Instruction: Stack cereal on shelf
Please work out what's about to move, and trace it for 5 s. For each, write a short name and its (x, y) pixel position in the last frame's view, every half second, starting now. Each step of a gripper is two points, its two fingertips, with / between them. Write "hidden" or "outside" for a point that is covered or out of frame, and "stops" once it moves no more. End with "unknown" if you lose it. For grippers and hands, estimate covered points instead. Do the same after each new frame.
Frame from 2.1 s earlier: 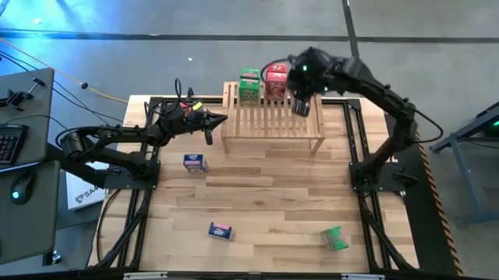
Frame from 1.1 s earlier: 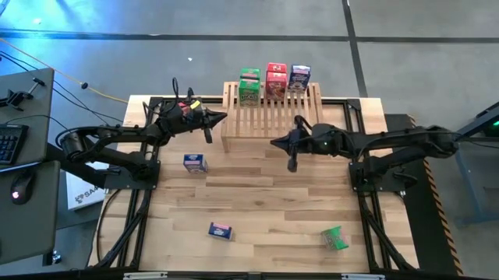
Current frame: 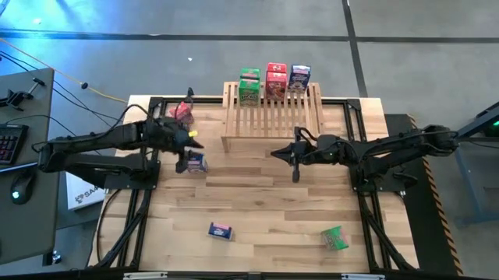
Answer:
blue cereal box: (196, 163) (196, 163) (196, 163) (196, 163) (212, 163) (237, 169) (247, 172) (251, 173) stops
robot's left gripper: (203, 148)/(203, 155) (193, 152)/(195, 166) (192, 152)/(196, 166) (194, 156)/(196, 167) (209, 155)/(210, 162) (238, 162)/(239, 171) (247, 165)/(248, 173) (250, 165)/(250, 175) (241, 159)/(241, 171) (224, 154)/(224, 162) (218, 149)/(218, 157)
robot's right gripper: (271, 154)/(271, 154) (271, 155)/(271, 155) (271, 155)/(271, 155) (271, 155)/(271, 155) (271, 159)/(271, 159) (278, 165)/(278, 165) (279, 168)/(279, 168) (280, 169)/(280, 168) (275, 176)/(275, 161) (255, 177)/(256, 161) (247, 177)/(249, 162)

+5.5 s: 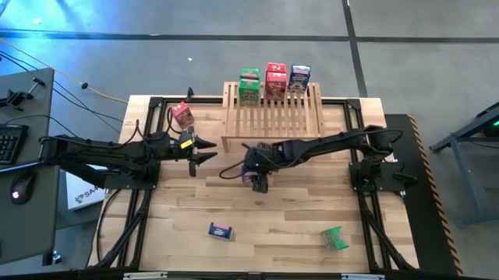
blue cereal box: (251, 173) (250, 176) (280, 133) (294, 105) (299, 92) stops
robot's left gripper: (217, 146)/(217, 153) (216, 143)/(217, 150) (215, 138)/(216, 144) (215, 137)/(216, 144) (215, 137)/(216, 144) (215, 137)/(216, 144) (215, 137)/(216, 144) (216, 139)/(216, 142) (216, 140)/(216, 141) (215, 137)/(215, 137) (212, 128)/(212, 128)
robot's right gripper: (250, 178)/(252, 166) (250, 179)/(251, 172) (275, 145)/(275, 137) (302, 93)/(304, 86) (296, 95)/(297, 89) (296, 94)/(299, 83) (301, 88)/(306, 78) (304, 101)/(304, 100) (300, 98)/(300, 98) (298, 94)/(298, 94) (294, 104)/(294, 104)

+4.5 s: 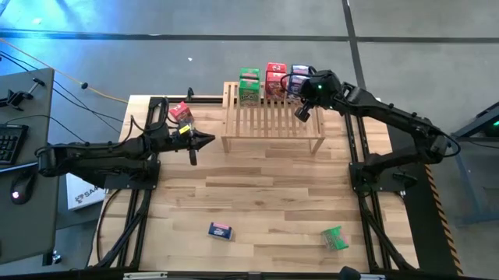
red cereal box: (182, 115) hidden hidden hidden (182, 115) (182, 115) (182, 114) (189, 123) (211, 152) (232, 176) (241, 185)
robot's left gripper: (215, 137)/(215, 137) (212, 128)/(212, 128) (200, 117)/(200, 117) (181, 110)/(187, 117) (171, 106)/(181, 116) (173, 108)/(182, 117) (177, 112)/(182, 117) (178, 117)/(182, 123) (203, 143)/(203, 150) (228, 172)/(227, 179) (235, 177)/(235, 184)
robot's right gripper: (298, 94)/(298, 94) (294, 104)/(294, 104) (289, 128)/(289, 128) (287, 140)/(287, 140) (288, 145)/(288, 145) (289, 145)/(289, 145) (289, 151)/(289, 151) (288, 155)/(288, 155) (288, 161)/(288, 161) (287, 171)/(287, 171) (288, 175)/(288, 175)

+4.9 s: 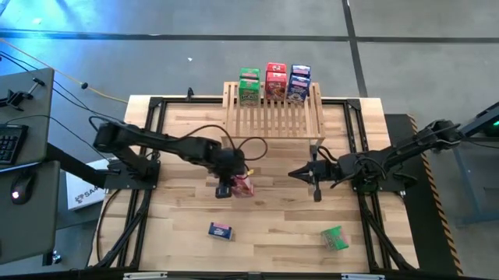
red cereal box: (241, 185) (239, 183) (238, 183) (236, 183) (235, 183) (235, 183) (235, 183) (235, 184) (252, 159) (267, 131) (271, 115)
robot's left gripper: (234, 177)/(234, 184) (234, 173)/(234, 183) (234, 171)/(233, 183) (231, 169)/(230, 180) (226, 166)/(224, 176) (218, 163)/(217, 171) (215, 161)/(215, 169) (216, 155)/(216, 163) stops
robot's right gripper: (288, 175)/(288, 175) (288, 175)/(288, 175) (286, 169)/(286, 169) (276, 172)/(277, 170) (249, 187)/(252, 172) (234, 187)/(239, 172) (235, 189)/(238, 176) (236, 189)/(237, 183) (251, 171)/(252, 164) (273, 121)/(274, 114) (275, 108)/(276, 101)

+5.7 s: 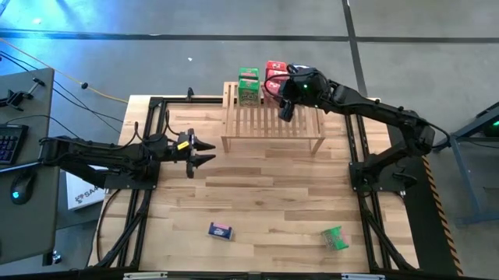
robot's left gripper: (216, 148)/(216, 156) (215, 147)/(216, 155) (215, 148)/(216, 155) (215, 147)/(216, 155) (215, 147)/(216, 155) (215, 148)/(216, 155) (215, 148)/(216, 155) (215, 148)/(216, 156) (215, 149)/(216, 157) (216, 157)/(216, 157) (216, 161)/(216, 161)
robot's right gripper: (274, 97)/(278, 87) (270, 101)/(274, 91) (271, 96)/(275, 87) (270, 97)/(272, 90) (268, 95)/(272, 86) (268, 97)/(272, 85) (263, 102)/(263, 101) (268, 99)/(268, 98) (268, 115)/(268, 115) (269, 161)/(269, 161) (286, 196)/(286, 193)

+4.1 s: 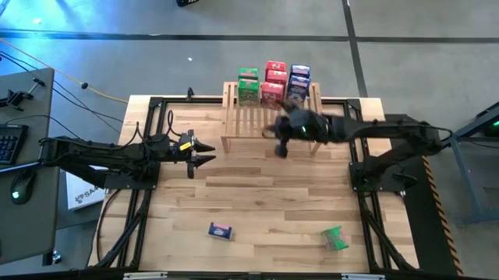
blue cereal box: (221, 231) (221, 231) (221, 231) (221, 231) (221, 231) (221, 231) (221, 231) (221, 231) (226, 217) (258, 177) (298, 132)
robot's left gripper: (215, 150)/(216, 156) (216, 157)/(216, 158) (217, 162)/(217, 162) (218, 180)/(218, 180) (220, 183)/(220, 183) (220, 182)/(220, 182) (220, 181)/(220, 181) (220, 180)/(220, 180) (221, 178)/(221, 178) (223, 171)/(223, 171) (225, 166)/(225, 166)
robot's right gripper: (266, 125)/(266, 125) (272, 170)/(272, 170) (288, 199)/(288, 193) (269, 214)/(269, 199) (240, 235)/(240, 218) (230, 240)/(231, 220) (220, 243)/(222, 223) (220, 233)/(222, 223) (226, 231)/(226, 222) (251, 180)/(251, 170) (301, 130)/(303, 122)

